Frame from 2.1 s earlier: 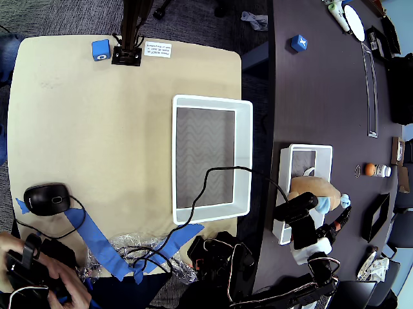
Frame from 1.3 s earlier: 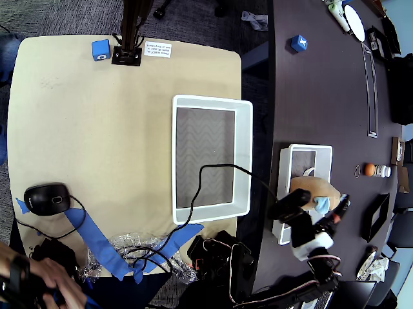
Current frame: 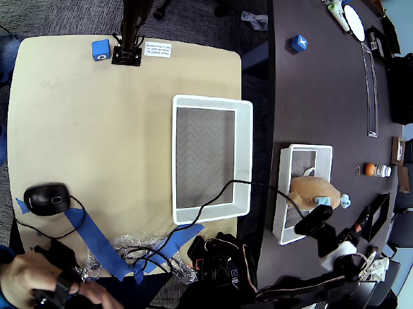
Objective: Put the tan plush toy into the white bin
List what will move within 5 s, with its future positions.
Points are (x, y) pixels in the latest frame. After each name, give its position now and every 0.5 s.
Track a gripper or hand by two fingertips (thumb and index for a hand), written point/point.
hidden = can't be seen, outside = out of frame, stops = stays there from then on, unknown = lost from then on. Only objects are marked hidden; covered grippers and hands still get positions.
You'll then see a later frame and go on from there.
tan plush toy: (316, 194) (316, 194) (316, 194) (315, 193) (315, 190) (313, 190) (311, 192) (315, 194) (331, 197) (312, 188) (250, 190)
black robot gripper: (368, 206)/(319, 220) (368, 197)/(319, 212) (356, 183)/(312, 203) (348, 178)/(305, 199) (343, 173)/(303, 196) (332, 178)/(304, 196) (316, 186)/(305, 195) (319, 189)/(309, 198) (332, 196)/(321, 203) (321, 198)/(307, 204) (265, 192)/(250, 201)
hand on the left: (42, 301)/(70, 281) (53, 295)/(88, 263) (58, 276)/(96, 234) (74, 255)/(114, 214) (82, 248)/(121, 203) (79, 250)/(113, 215) (77, 254)/(105, 227) (54, 280)/(83, 249) (19, 289)/(48, 276) (3, 276)/(12, 263) outside
hand on the right: (90, 308)/(79, 287) (110, 306)/(92, 275) (106, 297)/(90, 253) (119, 296)/(117, 247) (123, 298)/(125, 251) (120, 300)/(121, 254) (121, 300)/(120, 254) (105, 301)/(98, 260) (70, 303)/(51, 277) (14, 289)/(11, 252) (6, 279)/(7, 247)

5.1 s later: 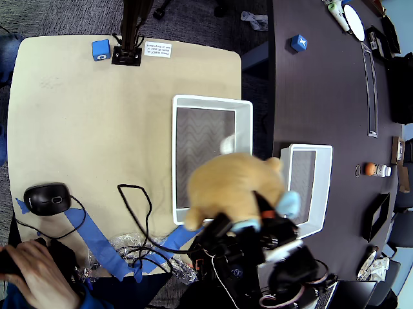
tan plush toy: (237, 191) (226, 178) (219, 166) (217, 158) (217, 154) (217, 152) stops
black robot gripper: (254, 191)/(239, 201) (240, 176)/(227, 187) (230, 162)/(218, 174) (227, 152)/(215, 166) (242, 151)/(223, 171) (276, 164)/(243, 186) (311, 178)/(264, 200) (338, 191)/(282, 210) (344, 195)/(288, 209) stops
hand on the right: (4, 277)/(6, 247) (2, 257)/(6, 228) (1, 239)/(5, 212) (1, 232)/(5, 205) (5, 240)/(8, 213) (13, 258)/(14, 229) (22, 276)/(21, 245) (29, 286)/(29, 256) (30, 286)/(34, 256) (30, 286)/(33, 251) outside

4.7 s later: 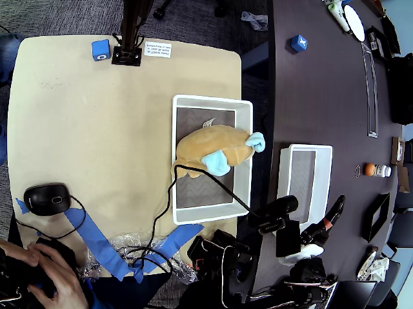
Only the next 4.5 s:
hand on the right: (30, 286)/(31, 248) outside (97, 294)/(103, 287) (97, 294)/(103, 287) (95, 295)/(102, 287) outside outside outside outside outside

